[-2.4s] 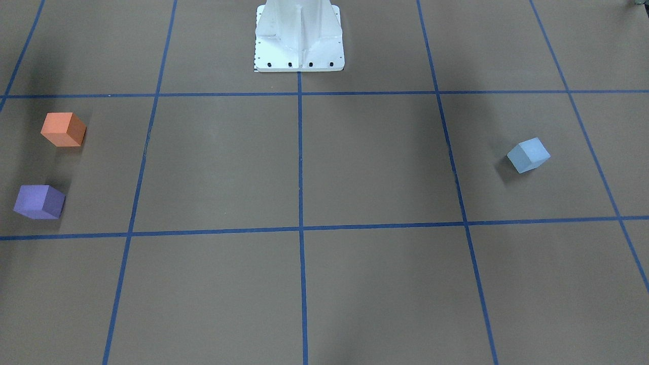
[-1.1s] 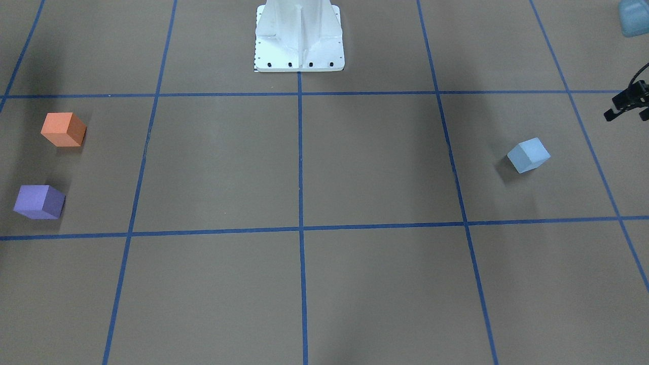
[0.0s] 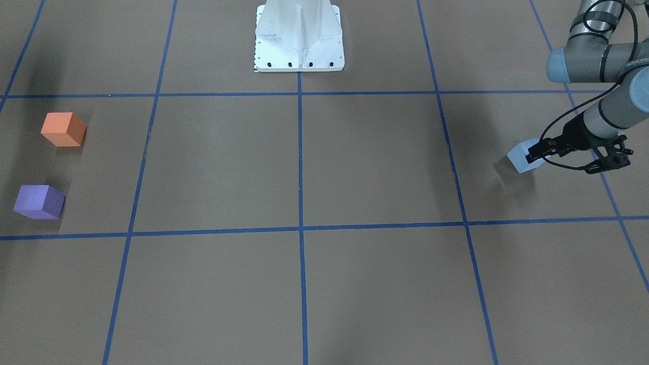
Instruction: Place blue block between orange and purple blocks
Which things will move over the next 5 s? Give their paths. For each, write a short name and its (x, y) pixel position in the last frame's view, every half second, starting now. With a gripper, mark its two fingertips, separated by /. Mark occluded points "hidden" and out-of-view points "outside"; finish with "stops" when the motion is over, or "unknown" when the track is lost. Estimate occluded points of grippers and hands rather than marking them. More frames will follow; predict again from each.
light blue block: (528, 155) (528, 155) (523, 156) (459, 160) (369, 164) (296, 167) (263, 167) stops
robot's left gripper: (558, 154)/(529, 159) (545, 154)/(516, 160) (535, 154)/(510, 159) (480, 164)/(462, 166) (363, 153)/(341, 152) (292, 165)/(271, 165) (271, 164)/(251, 164) (274, 164)/(245, 163) (299, 163)/(259, 162) (429, 160)/(387, 155) (475, 154)/(433, 150)
robot's right gripper: outside outside outside outside outside outside outside outside (69, 157)/(28, 166) (213, 165)/(176, 172) (261, 170)/(226, 177)

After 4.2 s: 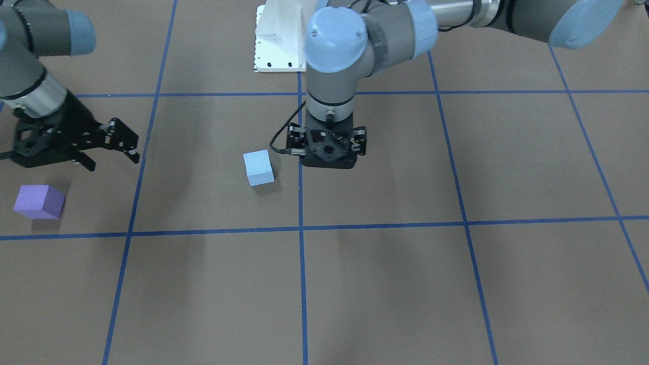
light blue block: (259, 168) (259, 168) (259, 168) (258, 168) (257, 168) (242, 167) (132, 153) (80, 149) (49, 148) (48, 151) (47, 154)
robot's left gripper: (343, 162)/(302, 159) (463, 156)/(421, 151) (476, 154)/(434, 149) (475, 153)/(434, 149) (476, 153)/(434, 149) (476, 153)/(434, 149) (476, 153)/(434, 149) (476, 151)/(433, 147) (477, 150)/(435, 146) (523, 152)/(479, 147) (594, 151)/(548, 143)
robot's right gripper: (131, 163)/(91, 171) (242, 167)/(206, 174) (268, 170)/(232, 178) (276, 169)/(242, 177) (280, 173)/(248, 180) (267, 173)/(245, 179) (153, 161)/(129, 163) (75, 154)/(53, 151) (64, 158)/(43, 156) (61, 160)/(40, 159) (63, 163)/(41, 162)

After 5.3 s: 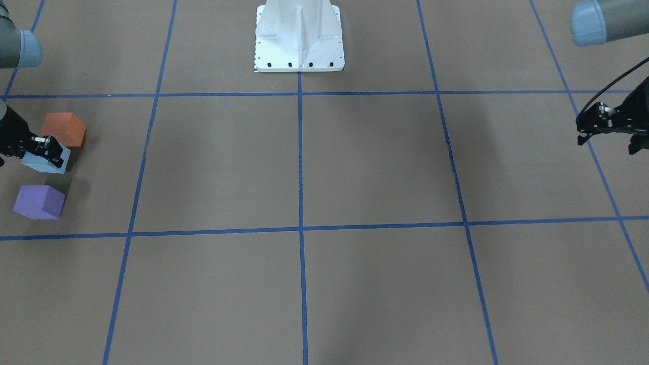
robot's left gripper: (628, 150)/(581, 141) (646, 150)/(599, 141) outside/(603, 139) outside/(620, 134) outside outside outside outside outside outside outside
robot's right gripper: (65, 166)/(43, 165) (67, 171)/(46, 170) (72, 171)/(43, 170) (67, 163)/(30, 164) (11, 144)/outside outside outside outside outside outside outside

